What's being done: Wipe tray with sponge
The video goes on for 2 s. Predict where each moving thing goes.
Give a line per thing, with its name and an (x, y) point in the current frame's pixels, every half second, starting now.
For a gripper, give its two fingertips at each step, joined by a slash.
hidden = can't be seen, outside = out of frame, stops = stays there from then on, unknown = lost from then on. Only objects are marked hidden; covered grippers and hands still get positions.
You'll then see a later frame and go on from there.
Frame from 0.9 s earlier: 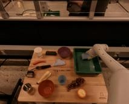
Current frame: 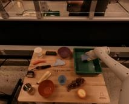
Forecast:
blue-gray sponge: (85, 57) (87, 59) (87, 59) (87, 58) (89, 63)
robot's right gripper: (87, 56)/(87, 55) (89, 58)/(89, 57) (89, 59)/(87, 54) (91, 63)/(88, 50) (90, 63)/(88, 51)

